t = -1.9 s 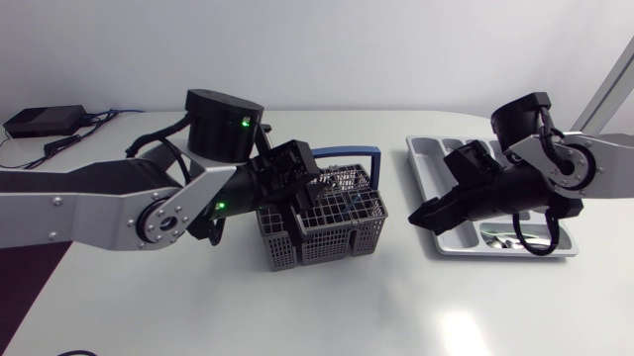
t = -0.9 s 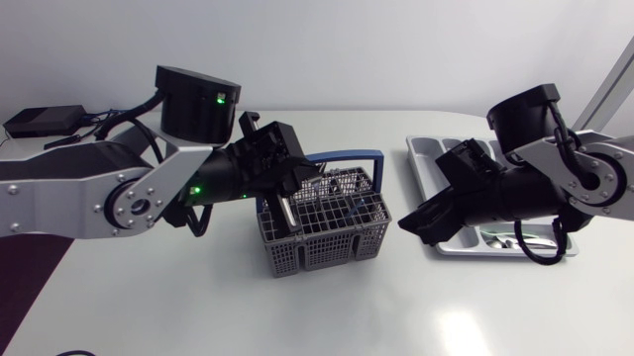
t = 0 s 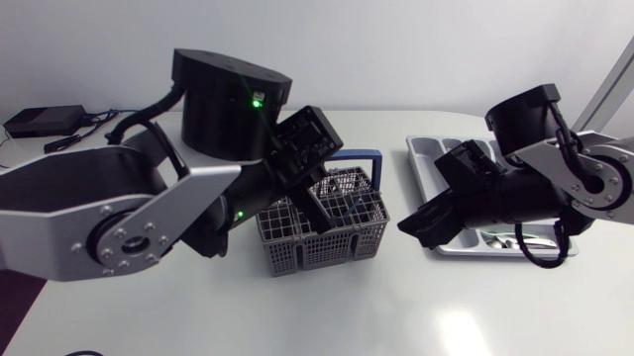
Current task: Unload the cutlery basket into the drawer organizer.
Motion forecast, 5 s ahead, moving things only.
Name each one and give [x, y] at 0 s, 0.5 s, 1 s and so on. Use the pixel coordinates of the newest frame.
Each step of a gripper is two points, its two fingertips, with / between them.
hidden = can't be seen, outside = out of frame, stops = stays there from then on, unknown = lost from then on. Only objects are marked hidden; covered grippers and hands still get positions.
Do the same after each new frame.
silver fork: [320, 199] hidden hidden [326, 192] [329, 188] [327, 197] [325, 205] stops
robot's left gripper: [324, 157]/[324, 157] [338, 159]/[338, 159] [338, 165]/[338, 165] [334, 167]/[334, 167] [340, 159]/[340, 159] [337, 166]/[337, 166] [334, 189]/[335, 191] [308, 169]/[331, 206] [297, 188]/[318, 226] [312, 199]/[326, 226] [323, 205]/[329, 215]

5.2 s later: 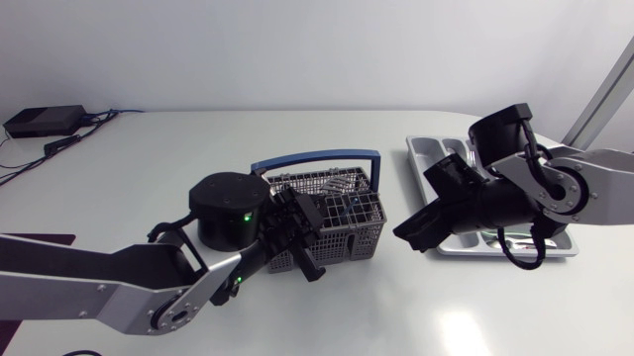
gray cutlery basket with blue handle: [318, 216] [314, 214] [311, 211] [311, 207] [311, 204] [311, 204] [311, 204] [312, 204] stops
silver fork: [325, 205] [323, 203] [321, 199] [320, 192] [319, 185] [319, 185] [317, 185] [317, 192] [324, 205] stops
robot's left gripper: [322, 205]/[326, 212] [321, 206]/[322, 206] [311, 197]/[311, 197] [310, 189]/[310, 189] [319, 183]/[319, 183] [319, 183]/[319, 183] [318, 184]/[318, 184] [318, 186]/[318, 186] [327, 199]/[327, 199] stops
robot's right gripper: [393, 235]/[414, 221] [393, 237]/[414, 222] [392, 237]/[414, 223] [392, 236]/[414, 222] [388, 235]/[409, 219] [365, 203]/[368, 199] [330, 188]/[330, 188] [321, 182]/[321, 182] [323, 191]/[323, 191] stops

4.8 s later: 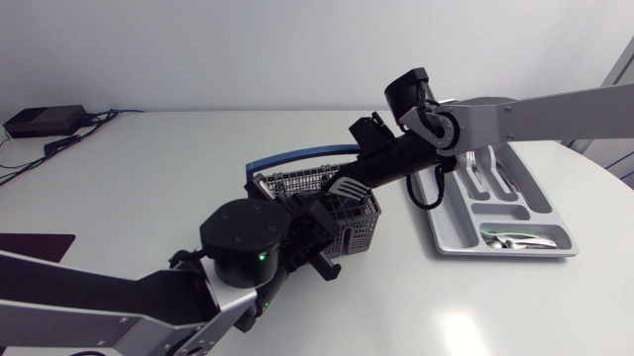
silver fork: [327, 209] [325, 199] [327, 191] [329, 199] [331, 207] [331, 208] [331, 209] [331, 209] [331, 209] [333, 206] [344, 197]
robot's left gripper: [328, 199]/[328, 199] [326, 193]/[326, 193] [325, 192]/[326, 193] [321, 185]/[343, 215] [305, 178]/[334, 223] [294, 208]/[310, 260] [293, 221]/[306, 267] [293, 222]/[306, 267] [293, 222]/[306, 268] [294, 222]/[306, 267] [300, 220]/[312, 264]
robot's right gripper: [323, 193]/[323, 193] [325, 189]/[325, 189] [327, 192]/[327, 192] [325, 195]/[330, 193] [344, 178]/[362, 167] [366, 213]/[387, 188] [370, 220]/[389, 194] [331, 241]/[350, 209] [321, 221]/[340, 198] [322, 201]/[331, 191] [334, 189]/[335, 188]

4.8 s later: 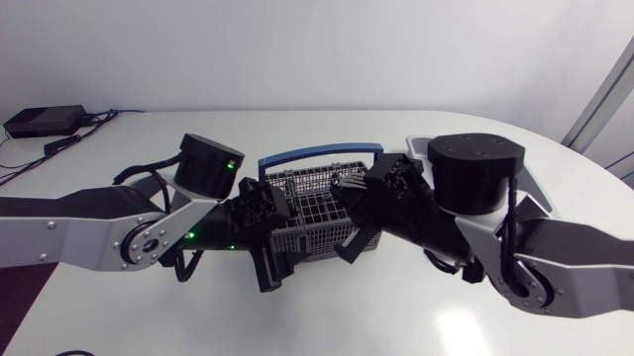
silver fork: [336, 203] [355, 190] [375, 177] [393, 163] [403, 149] [407, 146] [413, 142] [407, 128] [398, 112] [388, 96] [387, 95]
robot's left gripper: [296, 222]/[308, 266] [302, 220]/[314, 264] [299, 213]/[312, 260] [339, 166]/[363, 221] [360, 148]/[384, 190] [367, 159]/[378, 178] [378, 169]/[379, 171] [365, 160]/[366, 160] [379, 155]/[379, 155] stops
robot's right gripper: [330, 191]/[332, 189] [337, 181]/[338, 180] [358, 184]/[358, 183] [390, 150]/[391, 149] [393, 145]/[394, 145] [397, 143]/[397, 143] [401, 138]/[401, 138] [424, 120]/[444, 109] [399, 117]/[422, 110] [383, 101]/[398, 99] [381, 93]/[387, 92]

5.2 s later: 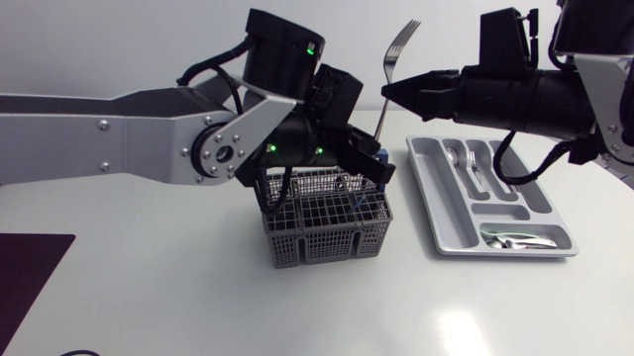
silver fork: [386, 95] [385, 99] [440, 122] [495, 145] [504, 156] [499, 162] [487, 168] [477, 176] stops
robot's left gripper: [378, 156]/[378, 156] [367, 148]/[380, 155] [332, 123]/[369, 143] [330, 135]/[365, 167] [327, 149]/[357, 190] [333, 183]/[352, 232] [346, 202]/[359, 251] [359, 198]/[369, 236] [360, 202]/[369, 233] stops
robot's right gripper: [381, 92]/[382, 92] [381, 96]/[382, 96] [450, 125]/[451, 125] [501, 137]/[502, 137] [505, 148]/[505, 148] [493, 159]/[493, 159] [480, 160]/[490, 160] [479, 165]/[498, 164] [474, 164]/[492, 161] [470, 179]/[481, 176] [472, 179]/[478, 177]

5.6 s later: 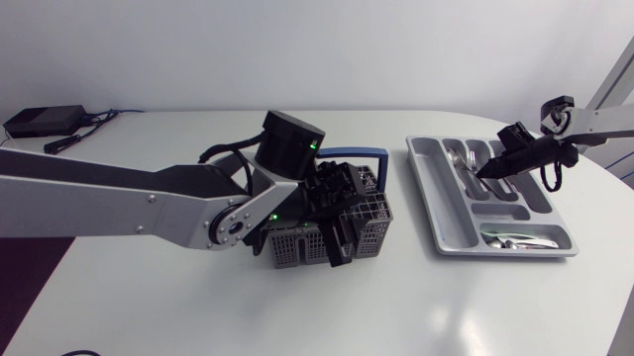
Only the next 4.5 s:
silver fork: [477, 176] [478, 176] [479, 177] [479, 177] [480, 178] [480, 178] [482, 177] [490, 172] [497, 166] [485, 173]
robot's right gripper: [476, 178]/[477, 178] [478, 175]/[478, 175] [485, 169]/[486, 169] [470, 176]/[480, 172] [467, 180]/[474, 177] [469, 176]/[470, 176] [470, 178]/[471, 177] [477, 167]/[477, 167] [495, 164]/[495, 164] [482, 171]/[483, 171]

